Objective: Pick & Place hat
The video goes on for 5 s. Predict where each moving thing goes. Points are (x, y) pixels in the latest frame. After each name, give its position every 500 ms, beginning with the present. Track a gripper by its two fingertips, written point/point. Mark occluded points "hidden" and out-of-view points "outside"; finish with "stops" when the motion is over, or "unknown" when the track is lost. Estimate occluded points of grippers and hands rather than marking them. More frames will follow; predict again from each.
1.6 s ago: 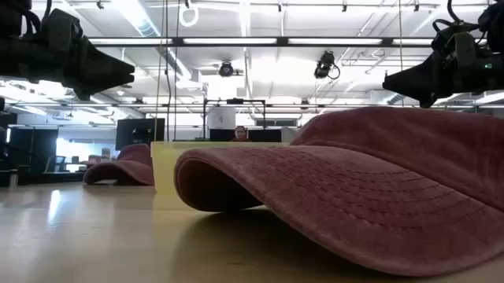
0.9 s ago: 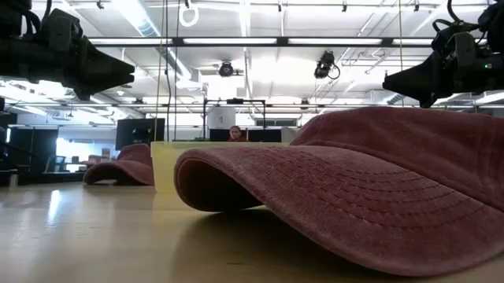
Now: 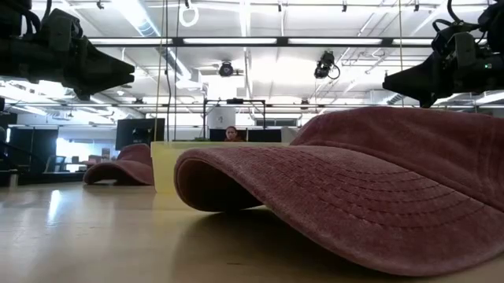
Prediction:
robot's left gripper: (134, 78)/(135, 71) (134, 78)/(135, 71) (134, 78)/(135, 71) (134, 78)/(135, 71) (134, 59)/(134, 49) (134, 54)/(133, 41) (130, 32)/(126, 17) outside (137, 72)/(143, 76) (141, 133)/(153, 136) (145, 158)/(153, 161)
robot's right gripper: (384, 80)/(382, 85) (384, 80)/(382, 85) (384, 80)/(382, 85) (384, 80)/(383, 86) (382, 82)/(382, 88) (382, 74)/(382, 82) (389, 21)/(386, 29) (361, 22)/(358, 31) (340, 46)/(339, 53) (335, 62)/(334, 68) (338, 67)/(337, 72)

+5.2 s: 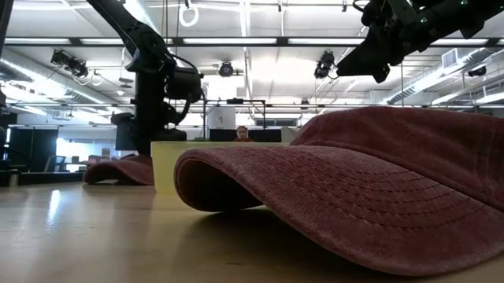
red visor hat: (128, 169) (172, 104) (232, 111) (247, 145) hidden hidden hidden hidden hidden hidden hidden
red visor hat: (359, 187) (359, 187) (359, 187) (359, 187) (359, 187) (359, 187) (359, 187) (360, 189) (356, 188) (353, 187) (341, 184)
robot's left gripper: (146, 159)/(147, 160) (165, 91)/(165, 91) (239, 86)/(239, 86) (245, 135)/(245, 135) (231, 146)/(232, 150) (224, 110)/(225, 119) (201, 55)/(207, 56) (199, 51)/(204, 50) (194, 49)/(199, 47) stops
robot's right gripper: (338, 67)/(337, 72) (337, 67)/(337, 73) (338, 70)/(338, 75) (343, 78)/(343, 83) (345, 80)/(344, 85) (345, 66)/(344, 73) (377, 18)/(367, 40) (429, 76)/(402, 100) (384, 142)/(370, 152) (373, 138)/(360, 148) (342, 165)/(340, 171)

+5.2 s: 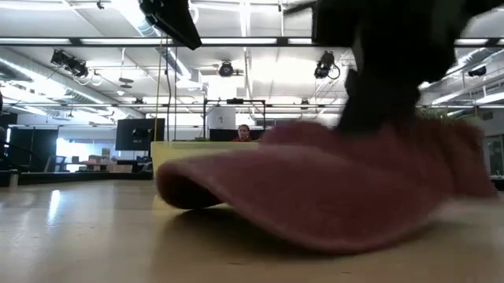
red visor hat: (332, 181) (304, 9) (273, 88) (254, 155) (247, 158) stops
robot's left gripper: (195, 47)/(199, 45) (195, 46)/(201, 44) (199, 36)/(206, 38) (199, 36)/(205, 38) (199, 36)/(206, 38) (198, 36)/(205, 38) (193, 25)/(199, 25) (104, 34)/(103, 25) outside outside outside
robot's right gripper: (335, 123)/(334, 125) outside (270, 73)/(270, 73) (257, 148)/(257, 148) (246, 142)/(246, 142) (252, 136)/(258, 134) (303, 62)/(308, 64) (348, 72)/(350, 75) (344, 85)/(347, 88) (326, 74)/(330, 77) (318, 69)/(322, 72)

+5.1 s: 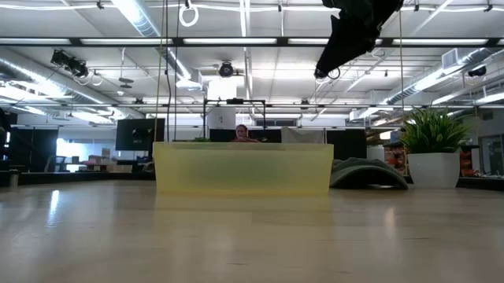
green visor hat: hidden (3, 156) (101, 75) (146, 109) (190, 143) (219, 163) (224, 164) stops
yellow translucent bin: (243, 168) (243, 168) (243, 168) (234, 168) (226, 168) stops
robot's left gripper: outside outside (94, 61)/(92, 61) (196, 82)/(196, 83) (209, 132)/(207, 133) (213, 146)/(211, 146) (221, 146)/(219, 147) (221, 146)/(218, 147) (225, 136)/(211, 143) (192, 50)/(186, 51) (182, 29)/(179, 26)
robot's right gripper: (318, 69)/(322, 72) (318, 68)/(322, 71) (318, 68)/(322, 71) (318, 68)/(322, 71) (321, 71)/(325, 74) (321, 71)/(326, 74) (322, 72)/(326, 75) (322, 72)/(326, 75) (322, 72)/(326, 75) (321, 87)/(326, 88) (331, 138)/(337, 134)

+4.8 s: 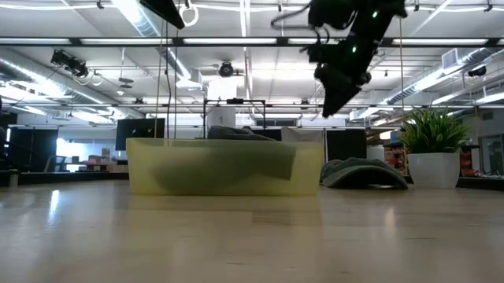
green visor hat: (362, 174) (362, 174) (361, 175) (361, 175) (331, 130) (281, 75) (263, 109) (254, 127) (254, 131) (254, 134) (254, 138)
robot's right gripper: (324, 117)/(330, 115) (335, 159)/(343, 157) (333, 176)/(341, 174) (338, 173)/(338, 173) (326, 102)/(326, 102) (280, 36)/(280, 36) (255, 83)/(255, 83) (250, 87)/(252, 90) (264, 81)/(268, 91) (247, 102)/(252, 107) (247, 125)/(251, 129)

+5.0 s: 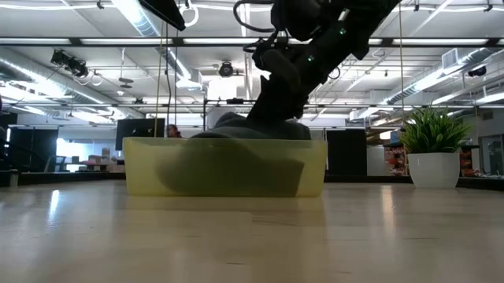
green visor hat: (254, 138) (255, 105) (249, 117) (238, 135) (238, 134) (243, 133) (248, 131) stops
robot's left gripper: (183, 29)/(182, 25) (183, 29)/(182, 25) (186, 27)/(185, 23) (185, 27)/(184, 23) (183, 34)/(184, 29) (204, 117)/(206, 117) (168, 159)/(168, 159) (186, 82)/(187, 82) (195, 75)/(195, 75) (221, 65)/(224, 64) (220, 67)/(224, 66)
robot's right gripper: (247, 125)/(251, 129) (252, 78)/(252, 78) (245, 98)/(245, 98) (236, 134)/(237, 135) (236, 75)/(240, 81) (255, 29)/(257, 35) (300, 51)/(300, 51) (460, 54)/(460, 56) outside outside outside

